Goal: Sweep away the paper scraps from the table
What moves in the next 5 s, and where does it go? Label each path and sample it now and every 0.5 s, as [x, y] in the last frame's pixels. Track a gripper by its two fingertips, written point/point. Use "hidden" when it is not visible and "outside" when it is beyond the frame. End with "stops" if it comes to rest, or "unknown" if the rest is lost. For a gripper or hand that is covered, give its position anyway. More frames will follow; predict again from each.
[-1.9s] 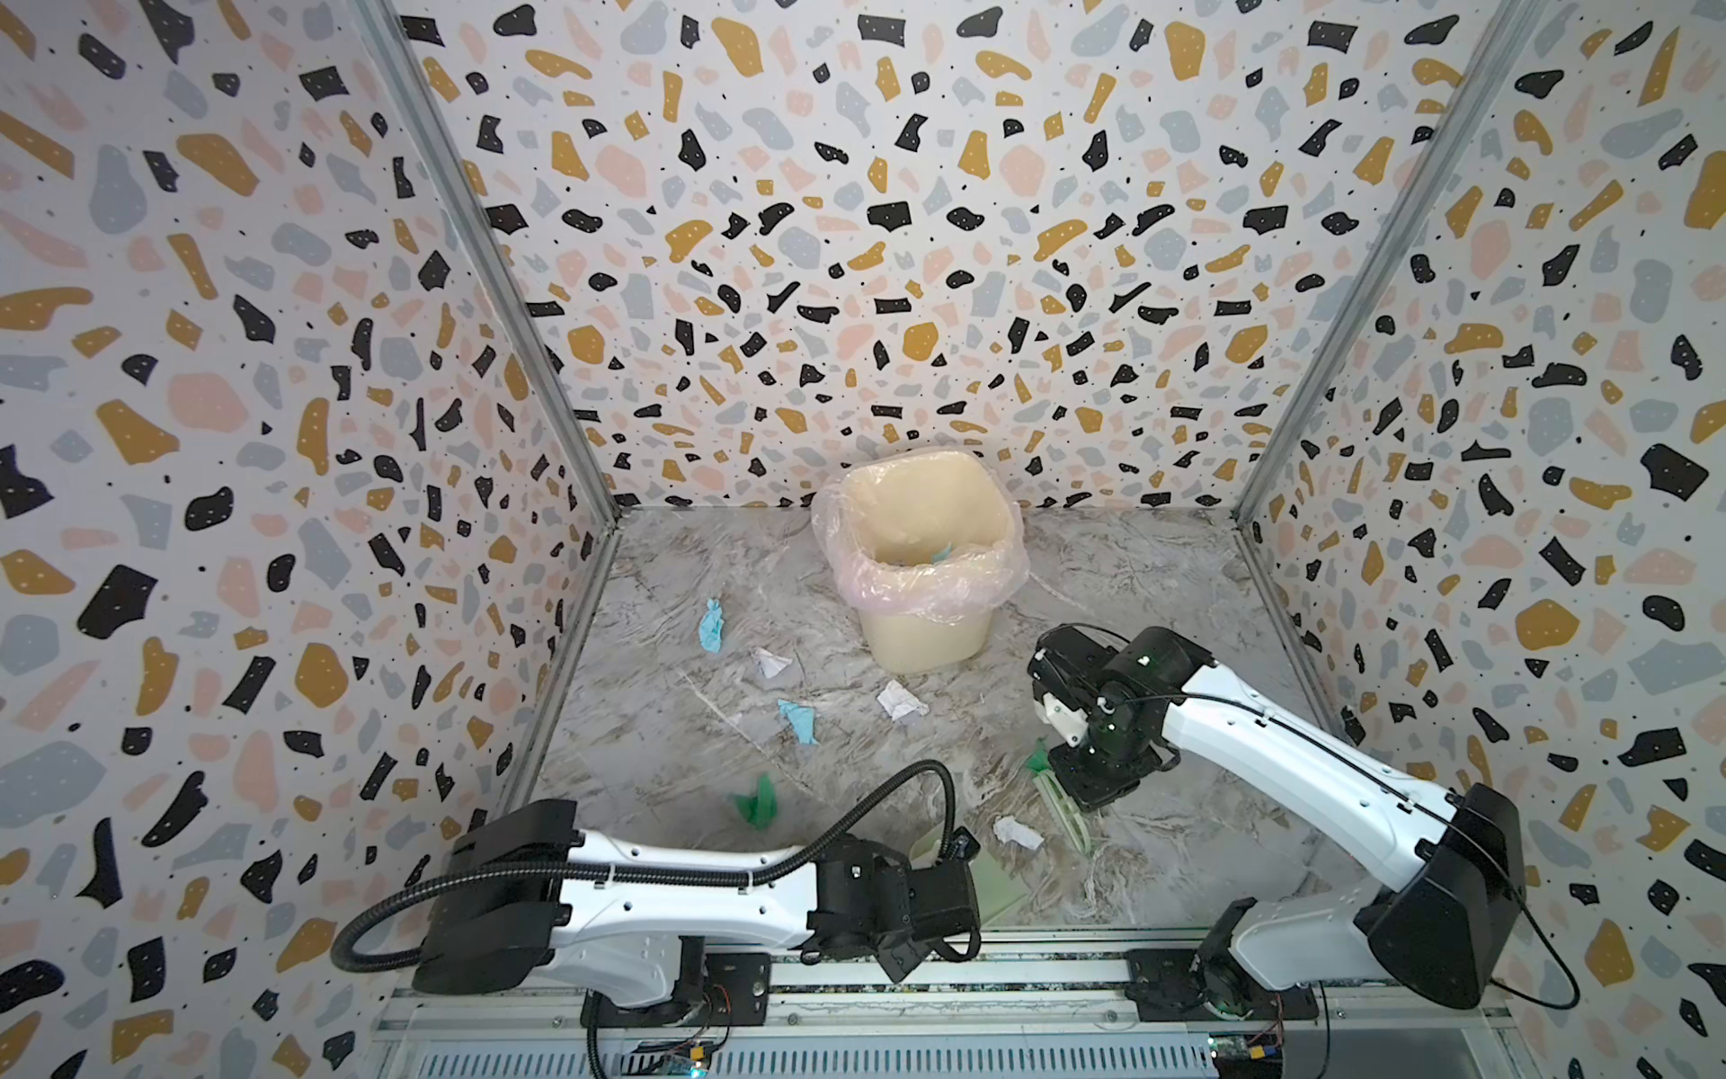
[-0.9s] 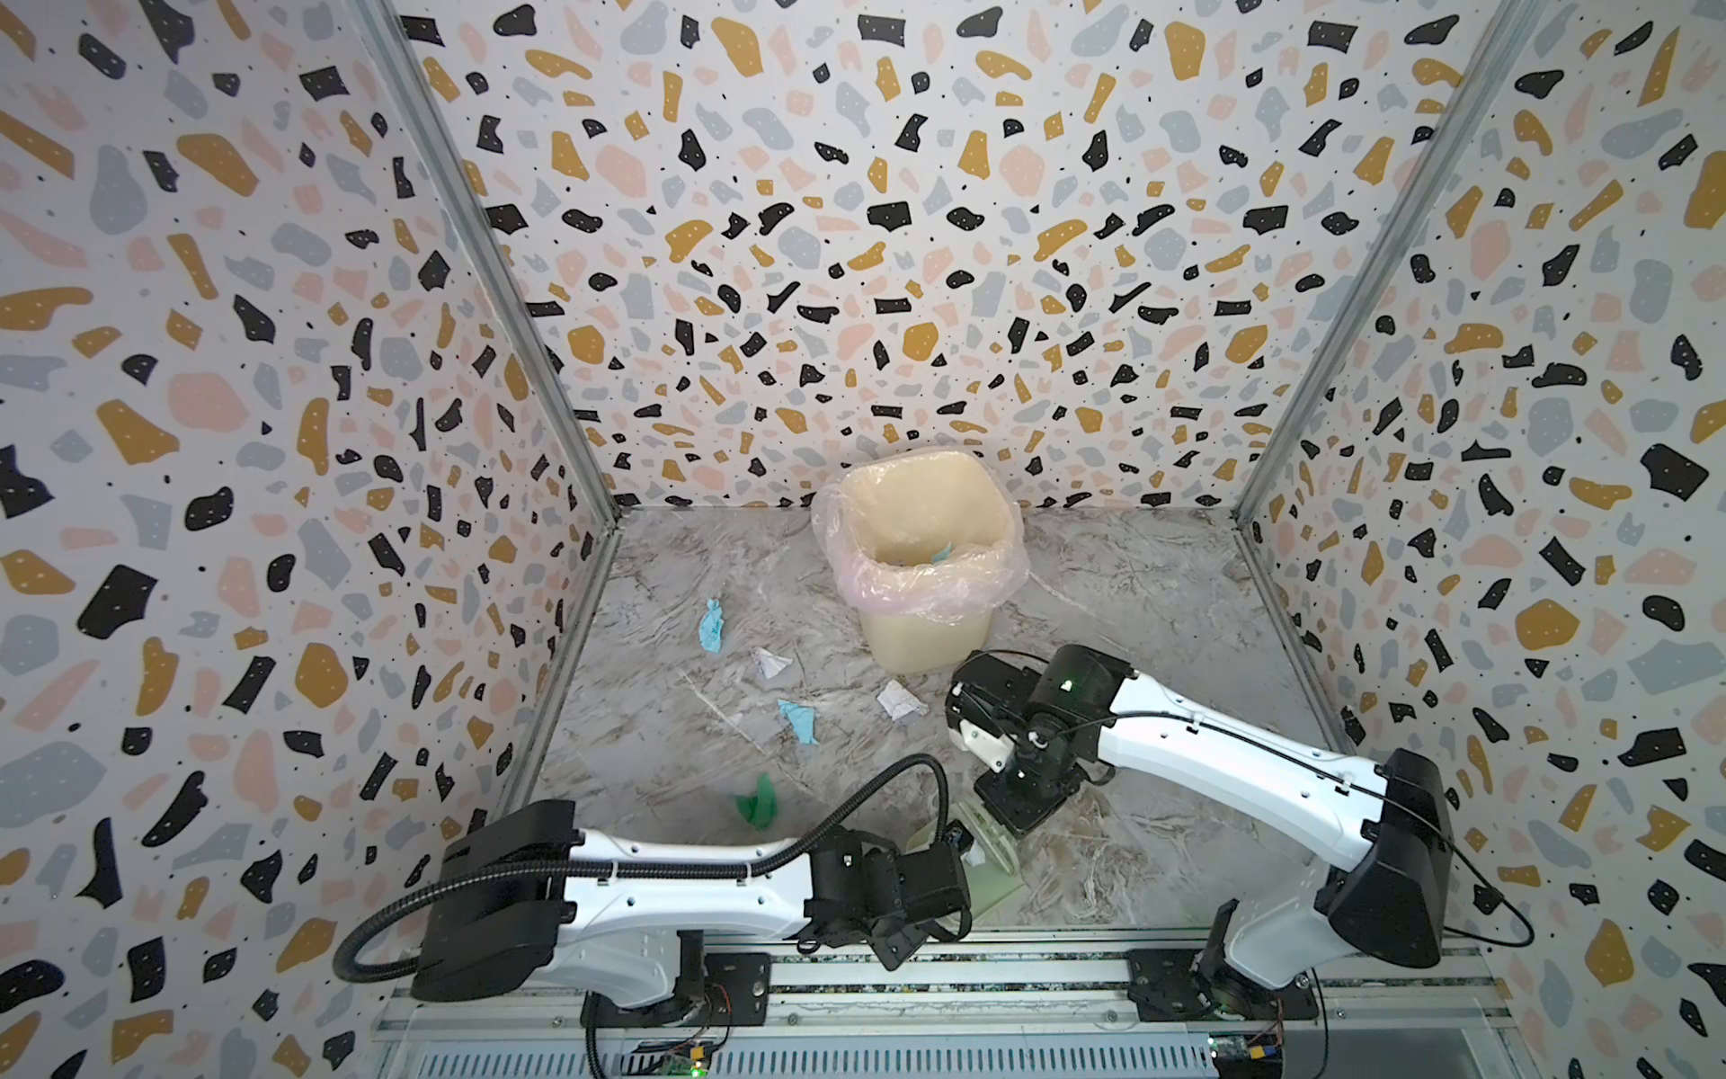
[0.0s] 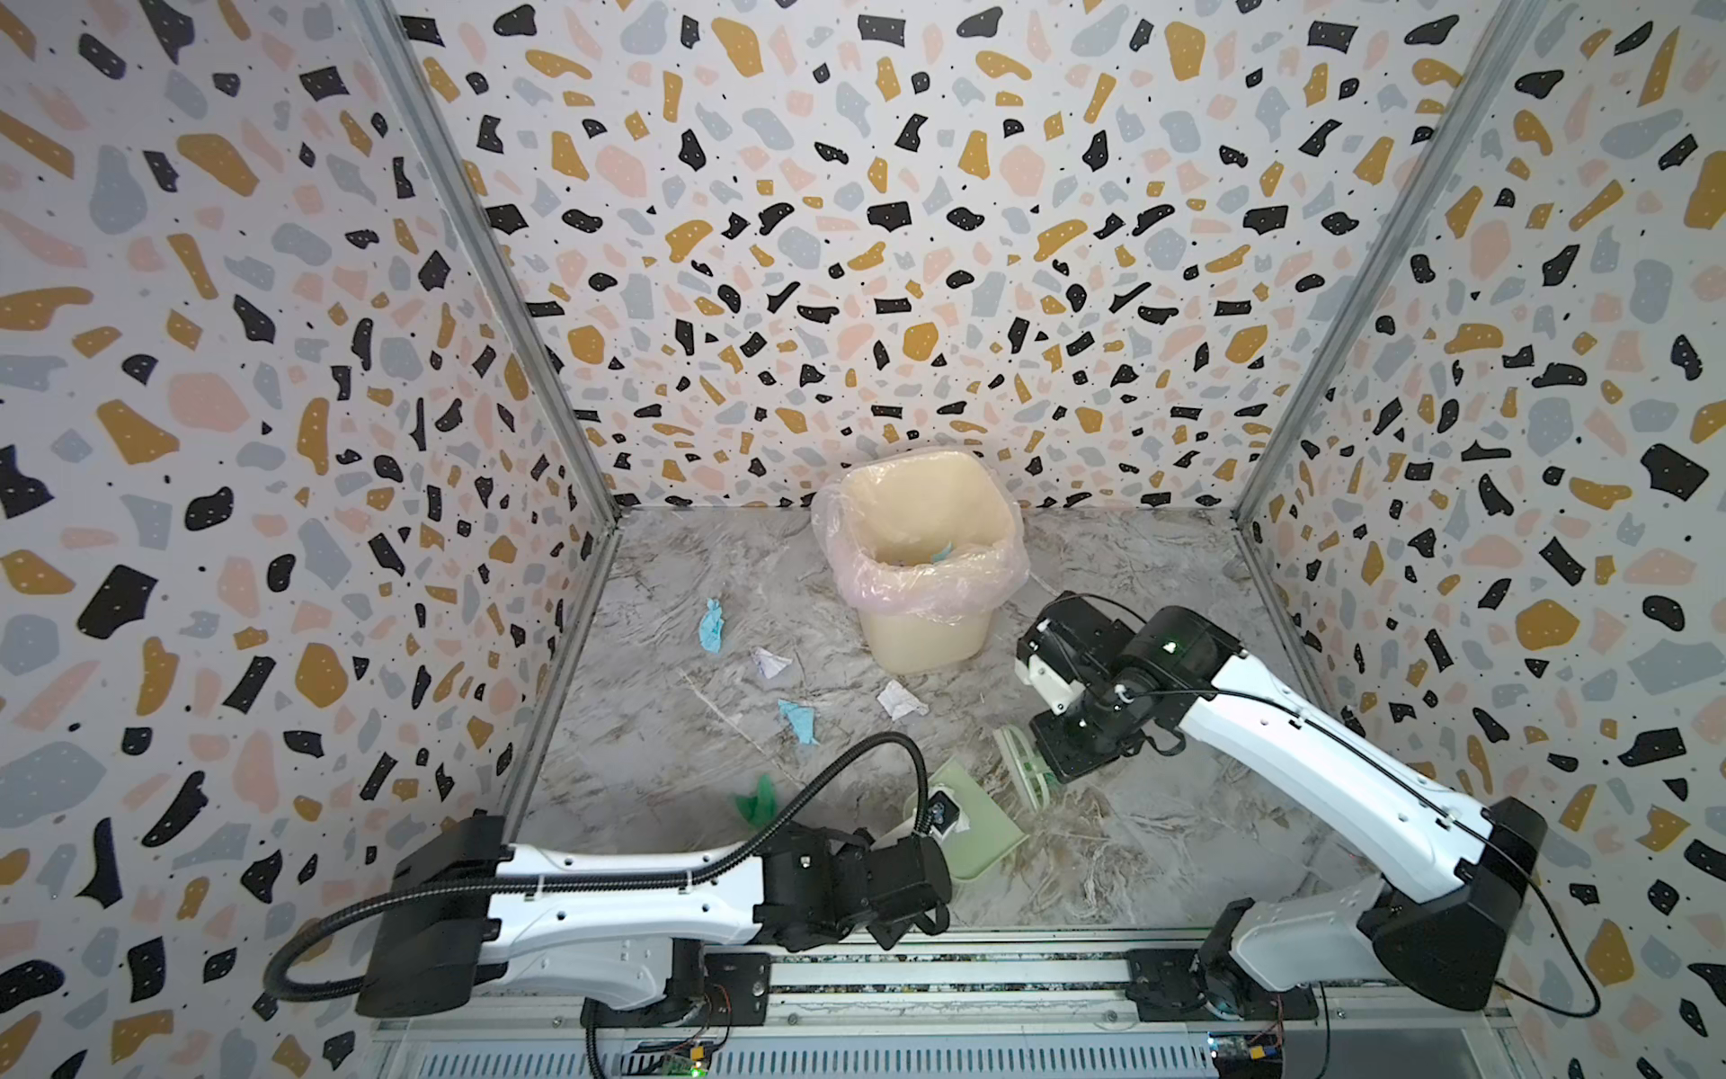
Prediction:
light green dustpan: [957, 828] [941, 726] [872, 615] [843, 559] [853, 518] [864, 493] [870, 487] [879, 485] [912, 472] [984, 650] [998, 790]
light green hand brush: [1033, 763] [1089, 720] [1092, 709] [1096, 703] [1094, 701] [1088, 699] [1087, 699] [1088, 699] [1100, 704] [1108, 720] [1087, 739]
white paper scrap: [947, 812] [930, 709] [865, 624] hidden hidden hidden hidden hidden hidden hidden hidden
robot's left gripper: [900, 867]/[910, 878] [886, 781]/[899, 791] [830, 692]/[846, 700] [776, 600]/[791, 607] [795, 551]/[809, 560] [822, 536]/[832, 547] [839, 517]/[844, 530] [841, 517]/[844, 530] [877, 515]/[884, 528] [930, 682]/[938, 695] [929, 816]/[938, 828]
robot's right gripper: [1048, 759]/[1052, 757] [1114, 725]/[1118, 725] [1123, 713]/[1127, 713] [1130, 707]/[1134, 707] [1128, 711]/[1132, 711] [1124, 705]/[1128, 705] [1124, 704]/[1128, 704] [1125, 704]/[1128, 704] [1134, 709]/[1138, 709] [1132, 722]/[1136, 722] [1101, 734]/[1105, 733]

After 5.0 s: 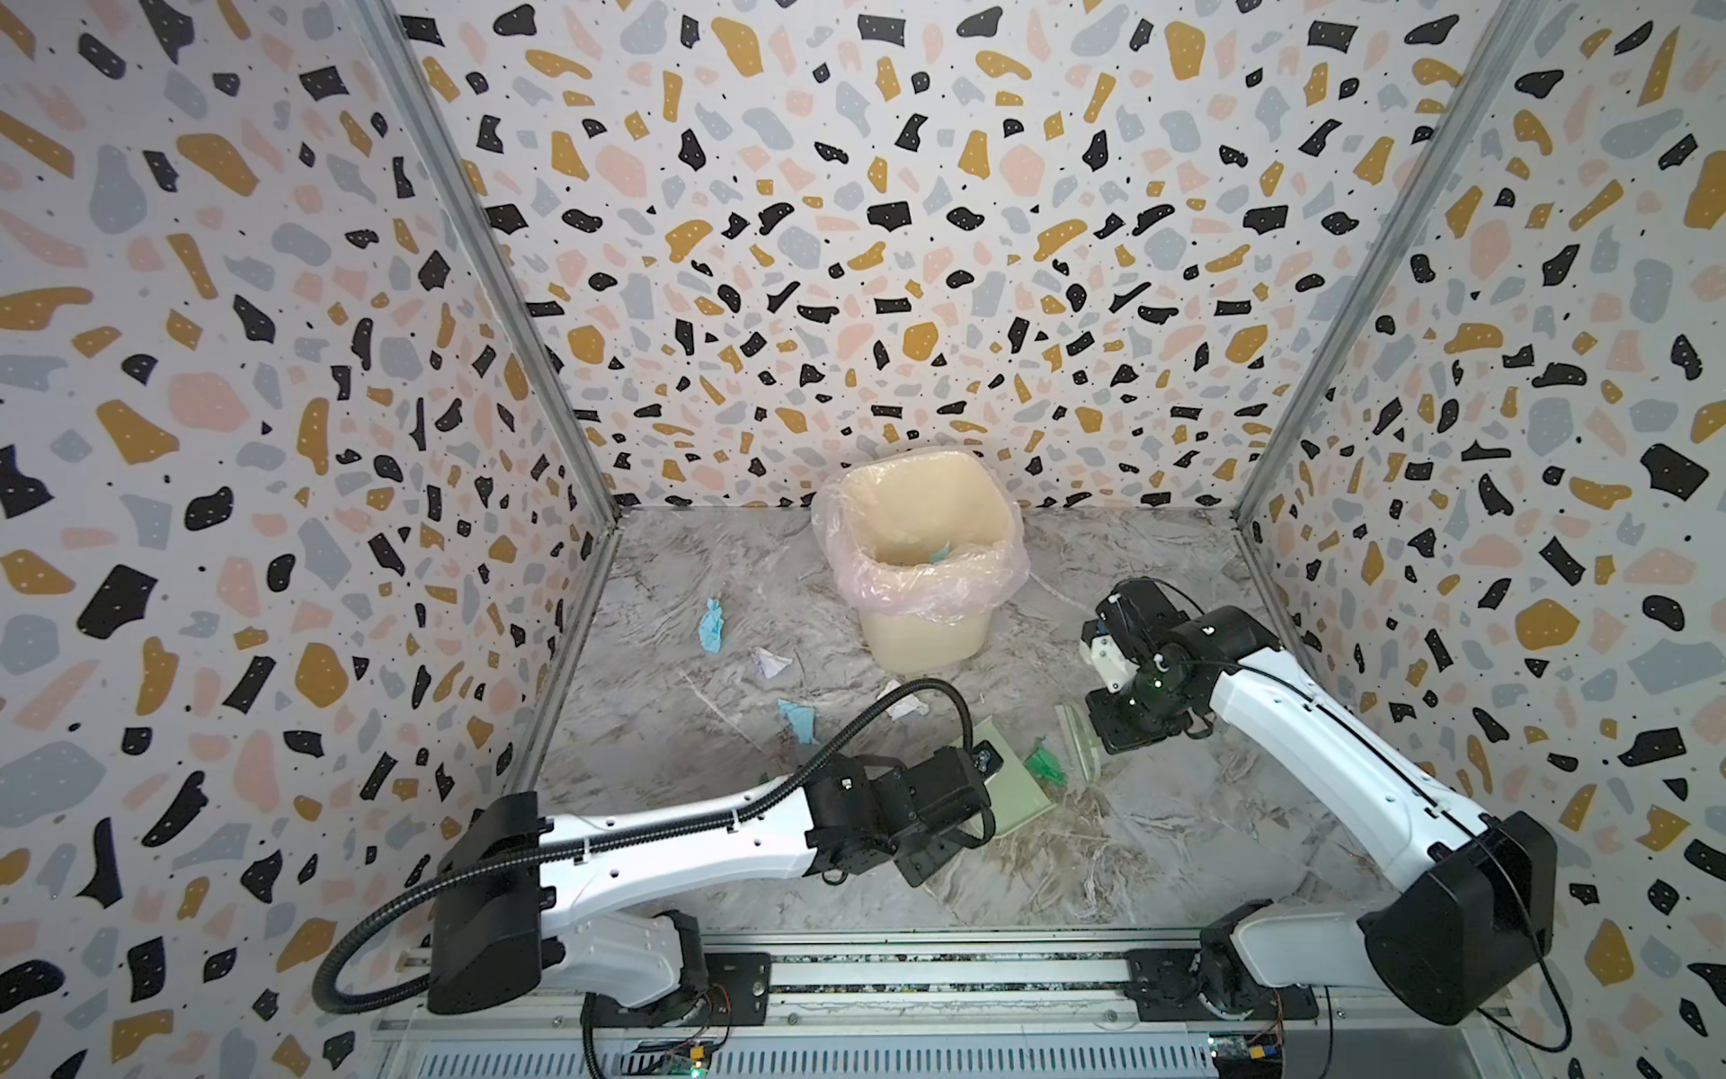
light green dustpan: [998, 790] [990, 821] [985, 836] [986, 829] [989, 821] [993, 809] [987, 774] [960, 725] [905, 631] [819, 538] [825, 516]
light green hand brush: [1087, 739] [1065, 737] [1059, 727] [1047, 735] [1023, 765] [1014, 753] [1034, 707] [1065, 687] [1073, 691] stops
green paper scrap: [1044, 763] [1038, 763] [1032, 763] [1028, 765] [1013, 784] [998, 784] [982, 747] [957, 698] [905, 619] [824, 563] hidden
robot's left gripper: [929, 816]/[938, 828] [922, 848]/[931, 860] [920, 858]/[929, 870] [926, 847]/[935, 858] [925, 843]/[934, 854] [926, 839]/[935, 850] [932, 813]/[942, 824] [906, 780]/[917, 790] [859, 702]/[873, 711] [763, 609]/[778, 614] [792, 561]/[805, 569]
robot's right gripper: [1101, 734]/[1105, 733] [1078, 738]/[1082, 737] [1066, 720]/[1070, 718] [1054, 720]/[1058, 719] [1029, 742]/[1033, 740] [1000, 753]/[1004, 751] [1053, 705]/[1057, 704] [1087, 688]/[1091, 687] [1102, 697]/[1106, 697] stops

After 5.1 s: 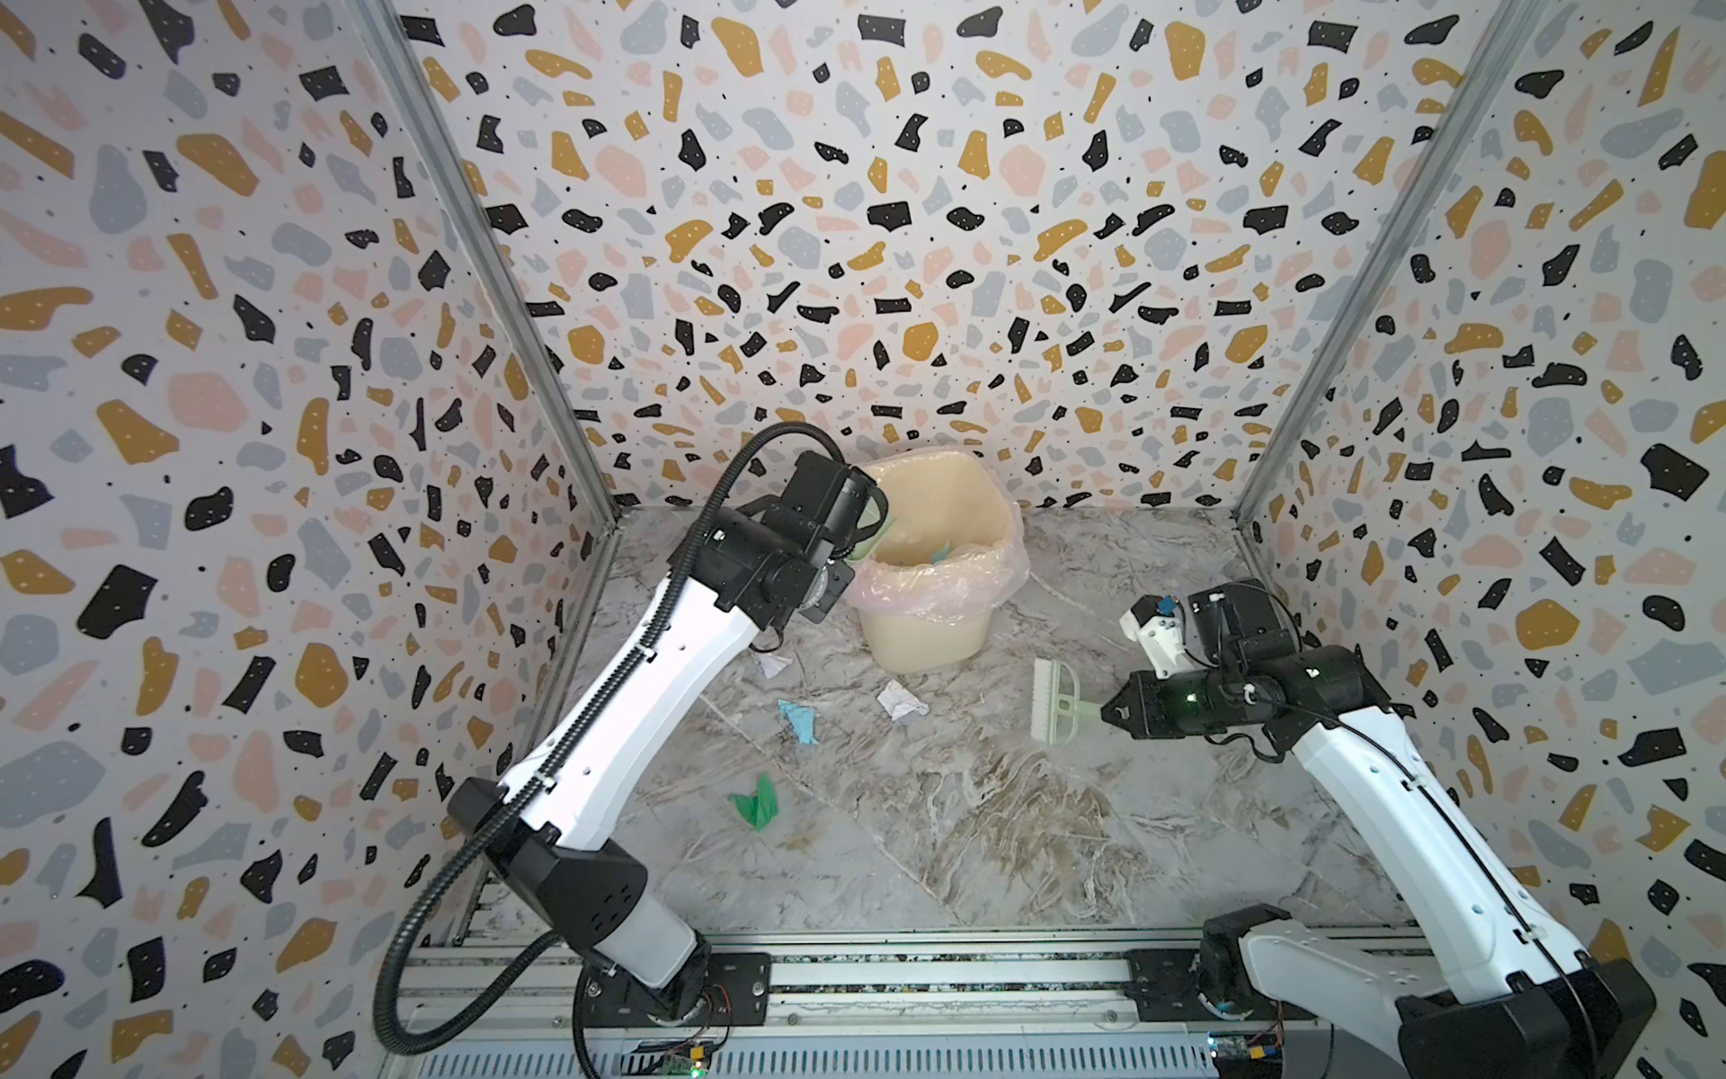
light green dustpan: [831, 515] [855, 499] [880, 483] [895, 486] [887, 499] [857, 565] [852, 599] [857, 609] [863, 615] [877, 627] [892, 644]
light green hand brush: [1065, 704] [1070, 705] [1075, 706] [1073, 713] [1042, 724] [937, 753] [901, 722] [930, 727] [980, 739] [943, 711] [960, 710]
white paper scrap: [901, 701] [901, 701] [901, 701] [901, 701] [901, 701] [901, 701] [903, 702] [915, 709] [935, 718] [945, 718] [962, 724]
robot's left gripper: [794, 559]/[806, 568] [814, 537]/[823, 548] [849, 509]/[853, 522] [858, 507]/[859, 520] [857, 516]/[862, 530] [802, 626]/[815, 635] [802, 666]/[816, 674] [811, 672]/[824, 680] [819, 681]/[832, 689] [829, 687]/[842, 695] [838, 694]/[851, 702]
robot's right gripper: [1103, 710]/[1106, 710] [1108, 713]/[1111, 713] [1111, 713]/[1114, 713] [1111, 719]/[1114, 719] [1088, 733]/[1091, 733] [985, 762]/[987, 763] [930, 722]/[932, 723] [959, 734]/[960, 736] [1030, 761]/[1032, 764] [977, 715]/[979, 717] [1001, 725]/[1002, 728]

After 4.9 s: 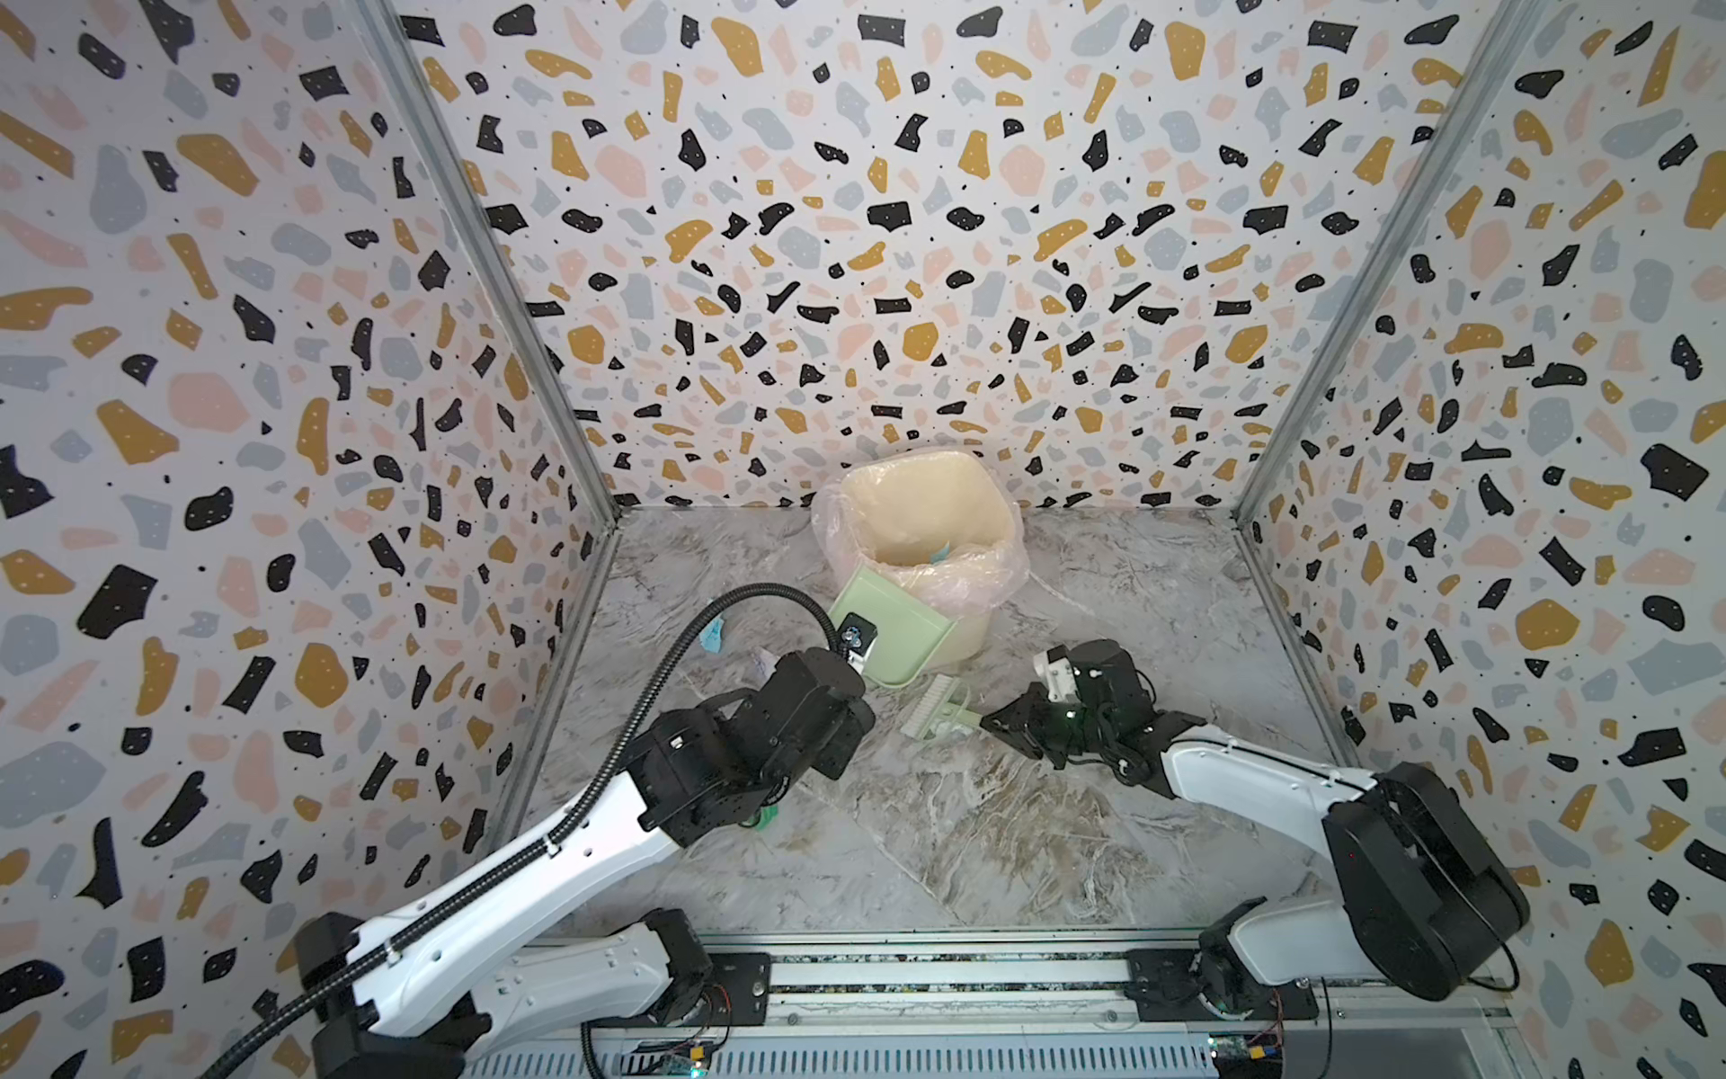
light green dustpan: [885, 631] [923, 695] [961, 759] [981, 808] [984, 824] [987, 823] [987, 823] [987, 823] [987, 822] [983, 799] [971, 747]
light green hand brush: [949, 712] [1002, 700] [1055, 688] [1063, 707] [1060, 721] [1045, 735] [1024, 744] [1027, 738] [1026, 748] [1030, 752] [1058, 710]
white paper scrap: [955, 720] [989, 739] [1023, 757] [1028, 763] [1027, 763] [1027, 763] [1015, 776] [1004, 802] [996, 820] [988, 808] [977, 771]
robot's left gripper: [835, 692]/[848, 700] [860, 729]/[872, 738] [901, 793]/[912, 804] [922, 842]/[932, 852] [924, 852]/[934, 863] [926, 844]/[935, 855] [926, 844]/[935, 855] [926, 844]/[935, 855] [927, 843]/[936, 854] [928, 839]/[937, 850] [919, 802]/[929, 812]
robot's right gripper: [985, 716]/[987, 719] [1063, 756]/[1065, 759] [1090, 681]/[1093, 683] [1075, 697]/[1079, 696] [1069, 704]/[1073, 703] [1049, 719]/[1053, 718] [1029, 732]/[1033, 730] [1011, 741]/[1015, 739] [1037, 756]/[1041, 754] [1037, 757]/[1041, 756] [1094, 700]/[1097, 700]

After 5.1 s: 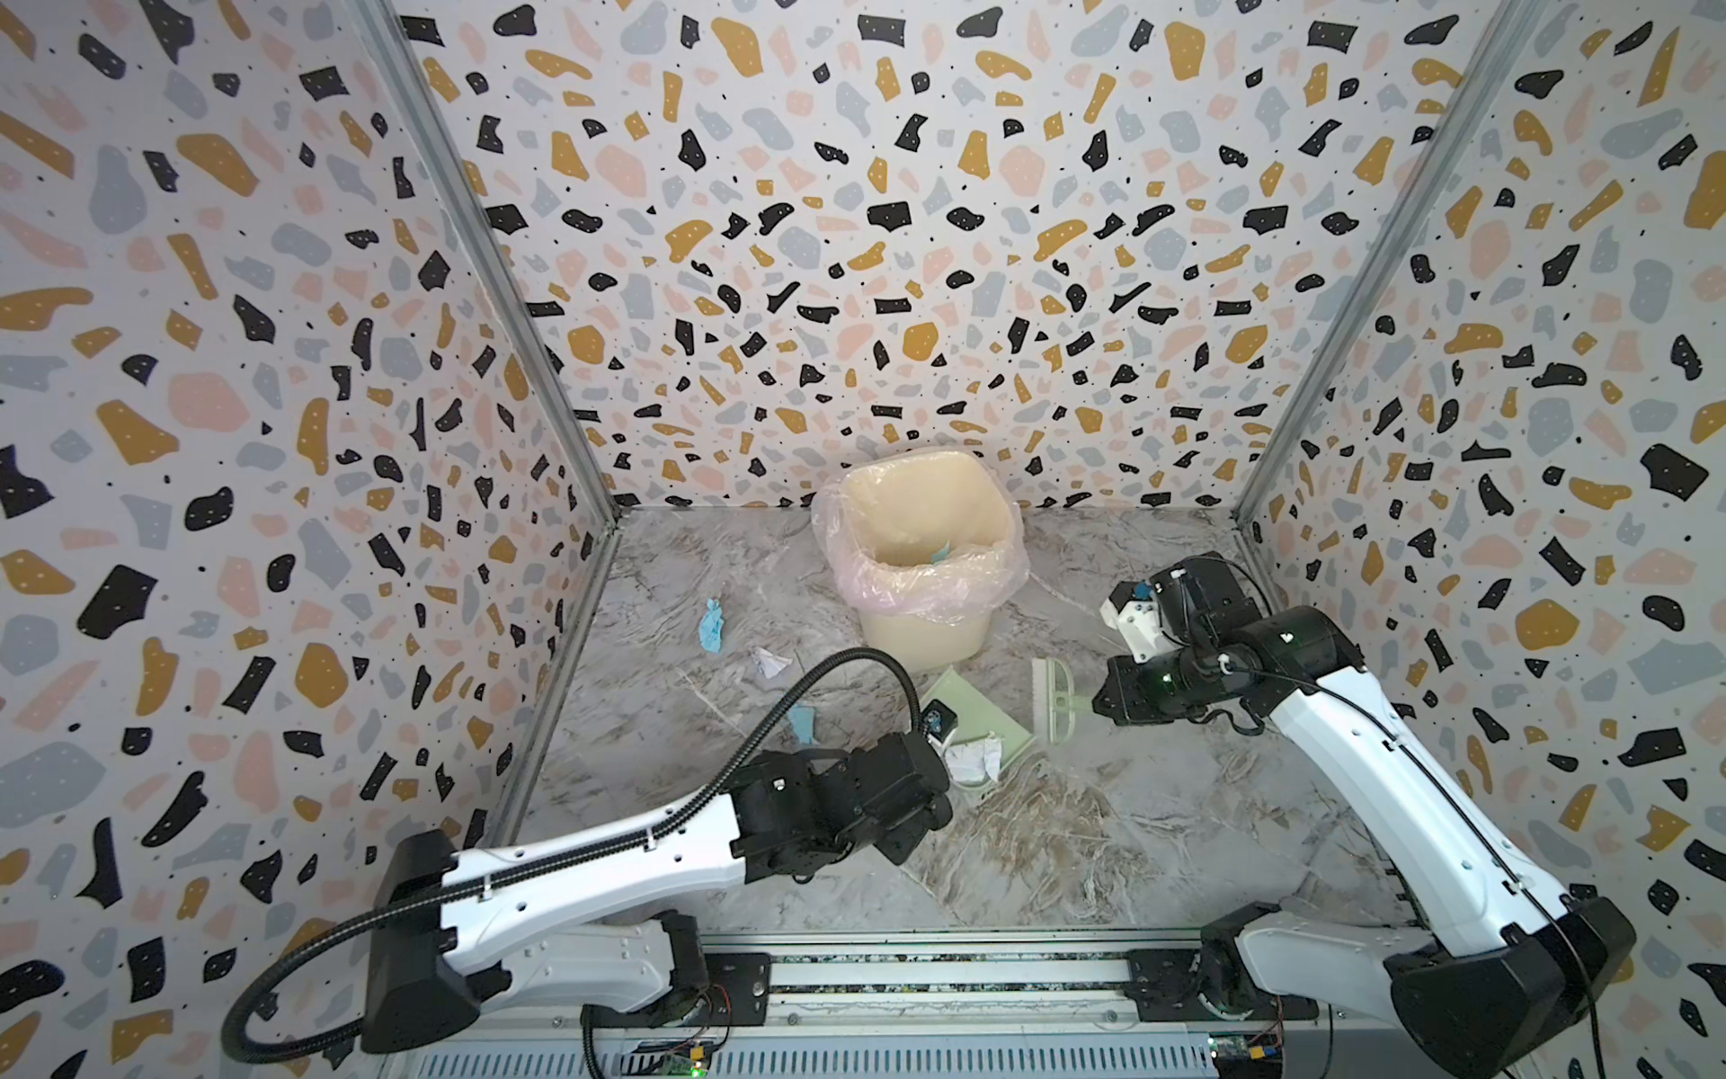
light green dustpan: [968, 734] [882, 604] [825, 545] [846, 508] [873, 491] [891, 492] [883, 485] [858, 495] [830, 531] [802, 568] [804, 588]
light green hand brush: [1065, 699] [1063, 704] [1068, 712] [1072, 716] [1072, 720] [1069, 725] [1035, 747] [964, 774] [892, 786] [820, 797] [863, 804]
white paper scrap: [974, 761] [895, 637] [844, 553] hidden hidden hidden hidden hidden hidden hidden hidden
green paper scrap: hidden [758, 801] [758, 801] [758, 801] [758, 801] [758, 801] [758, 801] [764, 803] [776, 807] [789, 811] [863, 823]
robot's left gripper: [909, 785]/[920, 795] [831, 676]/[846, 683] [782, 591]/[796, 597] [799, 546]/[811, 554] [837, 529]/[846, 540] [858, 529]/[861, 542] [860, 504]/[865, 517] [816, 578]/[828, 588] [758, 637]/[773, 643] [753, 648]/[768, 654] [762, 654]/[777, 660]
robot's right gripper: [1093, 703]/[1097, 703] [1097, 708]/[1101, 708] [1105, 715]/[1108, 716] [1114, 721]/[1117, 722] [1113, 722]/[1116, 722] [1111, 724]/[1114, 725] [1100, 741]/[1103, 741] [979, 797]/[982, 797] [841, 809]/[844, 808] [806, 785]/[809, 785] [906, 798]/[908, 799]

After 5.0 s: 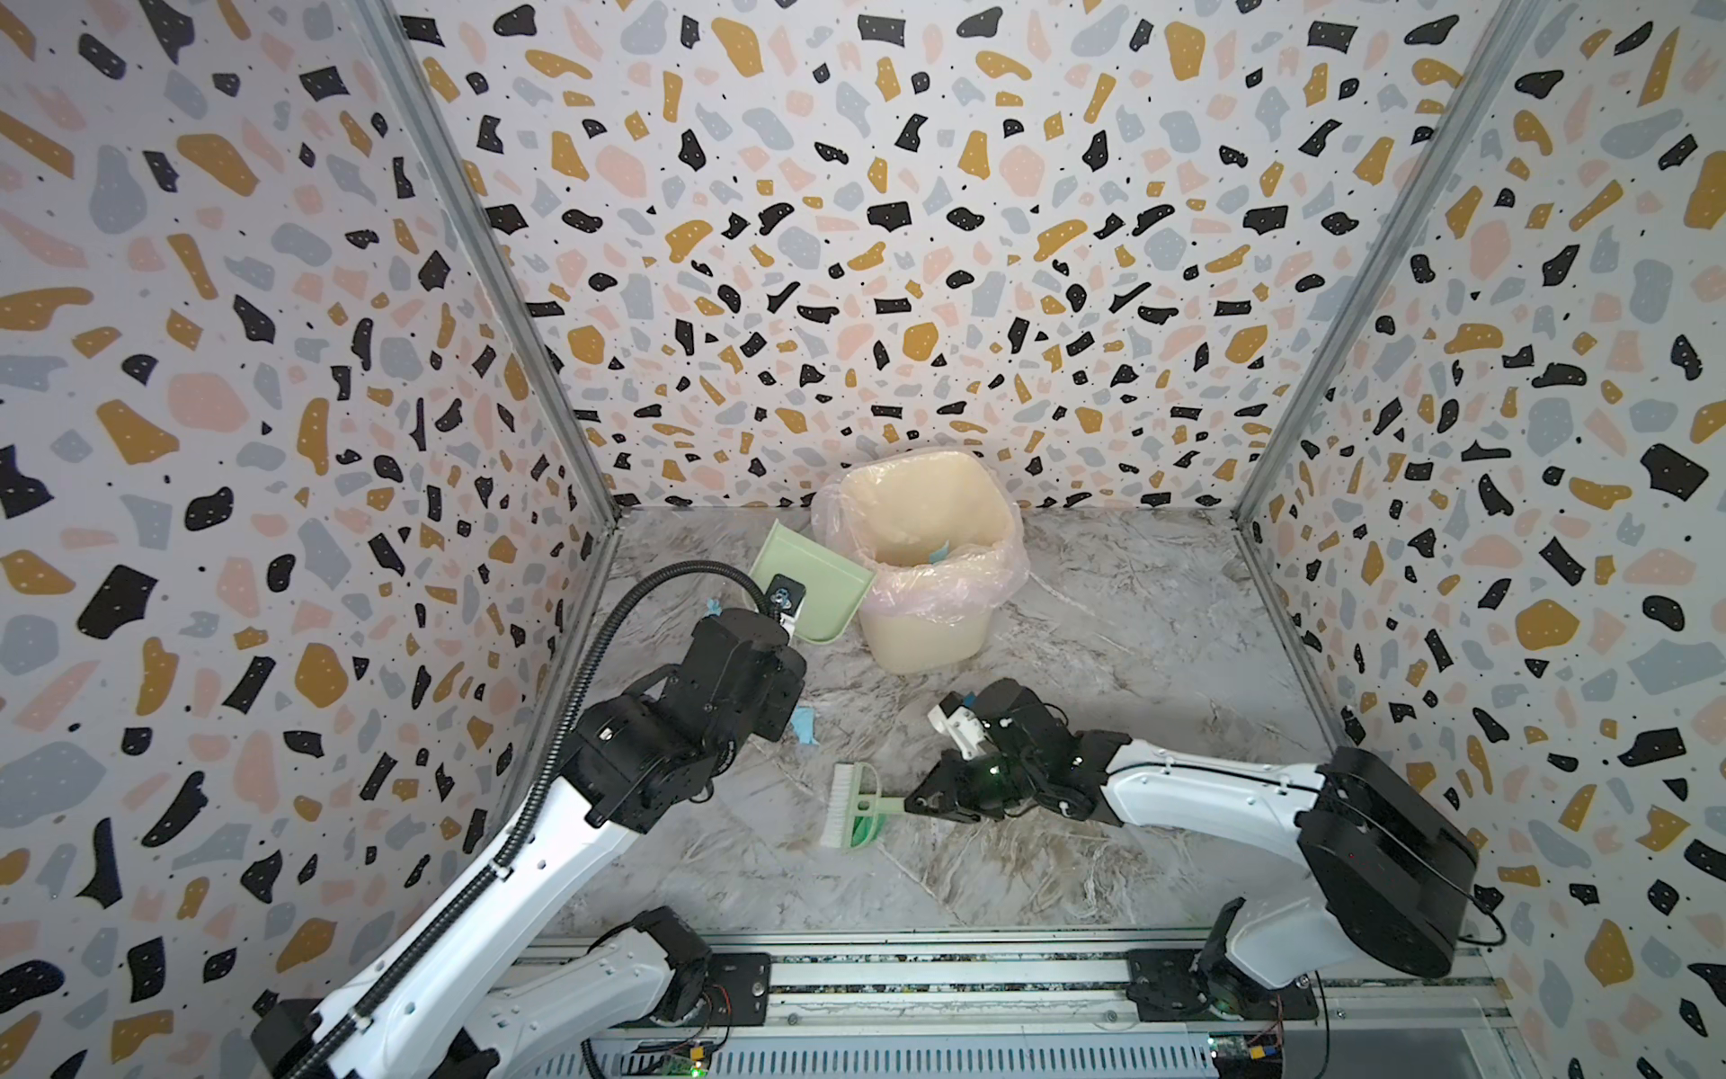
light green dustpan: [804, 588] [850, 642] [922, 734] [949, 840] [949, 871] [945, 870] [941, 869] [938, 856] [938, 828] [938, 800] [938, 753]
light green hand brush: [863, 804] [971, 782] [1019, 712] [1047, 734] [1037, 739] [1024, 745] [1011, 753] [1008, 758] [1018, 746] [1028, 735] [1036, 734]
green paper scrap: [863, 823] [971, 801] [984, 801] [984, 801] [984, 801] [984, 801] [984, 801] [975, 798] [962, 792] [948, 786] [947, 753]
robot's left gripper: [762, 654]/[777, 660] [803, 698]/[816, 705] [867, 783]/[878, 792] [886, 884]/[896, 895] [885, 901]/[895, 912] [881, 899]/[891, 910] [878, 898]/[888, 909] [874, 902]/[884, 913] [875, 902]/[885, 913] [876, 880]/[886, 890] [886, 804]/[899, 814]
robot's right gripper: [906, 798]/[908, 799] [1009, 781]/[1011, 782] [1056, 718]/[1059, 719] [1069, 728]/[1073, 727] [1052, 733]/[1056, 732] [1033, 738]/[1037, 737] [1021, 748]/[1024, 746] [991, 769]/[994, 767] [974, 802]/[977, 799] [1018, 747]/[1022, 745] [1063, 733]/[1067, 732]

